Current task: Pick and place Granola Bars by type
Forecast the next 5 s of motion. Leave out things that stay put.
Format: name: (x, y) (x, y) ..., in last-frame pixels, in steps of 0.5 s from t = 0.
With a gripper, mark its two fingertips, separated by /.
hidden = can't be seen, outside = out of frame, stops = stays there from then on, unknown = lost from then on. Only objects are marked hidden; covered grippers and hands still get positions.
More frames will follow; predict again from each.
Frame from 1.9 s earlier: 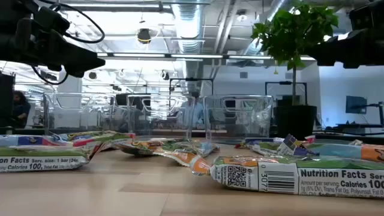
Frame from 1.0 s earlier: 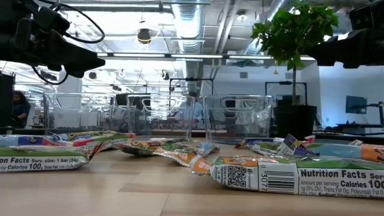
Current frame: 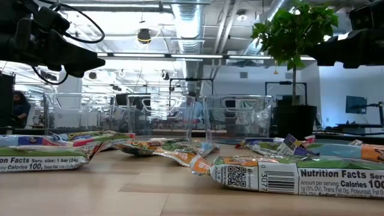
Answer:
robot's right gripper: (311, 52)/(303, 53) (311, 52)/(303, 53) (311, 52)/(303, 53) (311, 52)/(303, 53) (311, 52)/(303, 53) (311, 52)/(303, 53) (311, 49)/(303, 50) (314, 43)/(305, 47) (320, 7)/(311, 14) outside (266, 36)/(266, 39)

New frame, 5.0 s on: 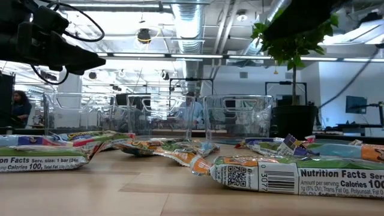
orange and green granola bar: (382, 146) (382, 146) (382, 146) (382, 146) (382, 146) (382, 146) (382, 146) (381, 146) (373, 139) (349, 108) (287, 70)
robot's right gripper: (266, 36)/(266, 39) (307, 62)/(310, 64) outside outside outside outside outside outside outside (347, 117)/(352, 117) (277, 68)/(283, 68)

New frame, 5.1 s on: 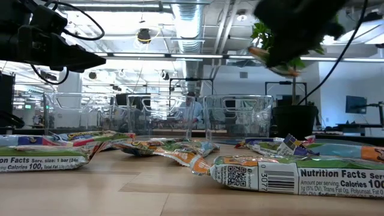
orange and green granola bar: (273, 62) (241, 74) (226, 102) (220, 115) (221, 134) stops
robot's left gripper: (106, 62)/(99, 59) (106, 62)/(99, 59) (106, 62)/(99, 59) (106, 62)/(99, 59) (106, 62)/(100, 60) (107, 59)/(101, 56) (105, 47)/(96, 39) (112, 40)/(101, 31) (128, 71)/(122, 65) (83, 87)/(78, 84) (51, 100)/(52, 99)
robot's right gripper: (266, 66)/(272, 65) (239, 79)/(243, 78) (225, 102)/(229, 102) (220, 120)/(224, 121) (218, 120)/(225, 121) (217, 85)/(222, 86) (229, 27)/(231, 26) (267, 30)/(267, 26) (272, 30)/(272, 25) (273, 22)/(273, 19) (268, 18)/(268, 16)

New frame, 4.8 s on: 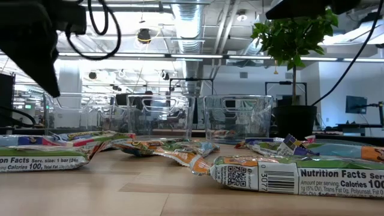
purple and blue granola bar: (25, 142) (25, 142) (25, 142) (25, 142) (24, 142) (23, 142) (40, 106) (82, 77) (104, 68) (105, 79) (106, 83)
robot's left gripper: (58, 98)/(58, 97) (38, 103)/(44, 101) (13, 132)/(11, 139) outside (3, 150)/outside (3, 149)/outside (42, 107)/(41, 109) (97, 52)/(101, 54) (103, 69)/(106, 72) (100, 79)/(104, 82) (105, 83)/(109, 86)
robot's right gripper: (267, 17)/(269, 15) (264, 23)/(264, 21) (262, 9)/(259, 8) (265, 8)/(262, 7) (266, 11)/(262, 9) (266, 13)/(262, 11) (267, 15)/(263, 12) (267, 15)/(263, 12) (269, 23)/(265, 19) (271, 30)/(266, 26) (272, 33)/(267, 29)

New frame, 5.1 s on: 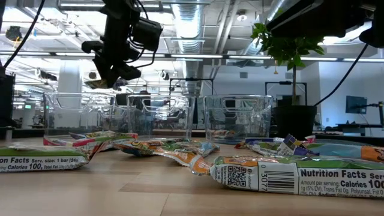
purple and blue granola bar: (106, 83) (88, 98) (97, 101) (98, 101) (99, 103) (99, 103) (94, 131) stops
robot's left gripper: (103, 84)/(107, 87) (84, 96)/(87, 100) (95, 100)/(97, 103) (97, 102)/(99, 106) (100, 103)/(102, 107) (100, 103)/(102, 107) (98, 102)/(102, 109) (93, 87)/(95, 93) (107, 71)/(108, 70) (114, 24)/(110, 19) (100, 12)/(94, 9)
robot's right gripper: (272, 34)/(267, 29) (268, 37)/(264, 33) (266, 43)/(263, 38) (266, 44)/(262, 39) (266, 44)/(263, 39) (267, 45)/(263, 40) (267, 47)/(263, 41) (264, 48)/(261, 43) (276, 68)/(270, 64) (292, 93)/(287, 93) (289, 104)/(283, 104)

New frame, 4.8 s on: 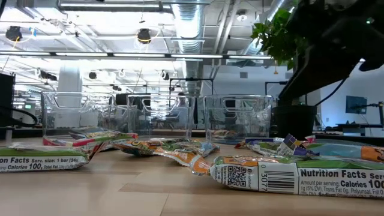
red and green granola bar: (276, 143) (277, 143) (278, 143) (281, 143) (287, 143) (289, 144) (290, 144) (293, 144) (295, 142) (283, 130) (231, 76)
orange and blue granola bar: (351, 152) (352, 152) (353, 152) (356, 153) (360, 153) (362, 153) stops
robot's left gripper: outside (100, 15)/(93, 15) (101, 14)/(94, 15) (101, 14)/(94, 15) (101, 14)/(94, 15) (102, 14)/(95, 14) (106, 16)/(100, 17) (111, 22)/(106, 23) stops
robot's right gripper: (283, 99)/(280, 99) (287, 110)/(283, 109) (284, 139)/(281, 135) (287, 141)/(283, 139) (290, 142)/(285, 141) (287, 140)/(282, 142) (283, 144)/(279, 146) (284, 152)/(279, 150) (284, 147)/(280, 145) (278, 138)/(275, 137) (238, 78)/(235, 78)

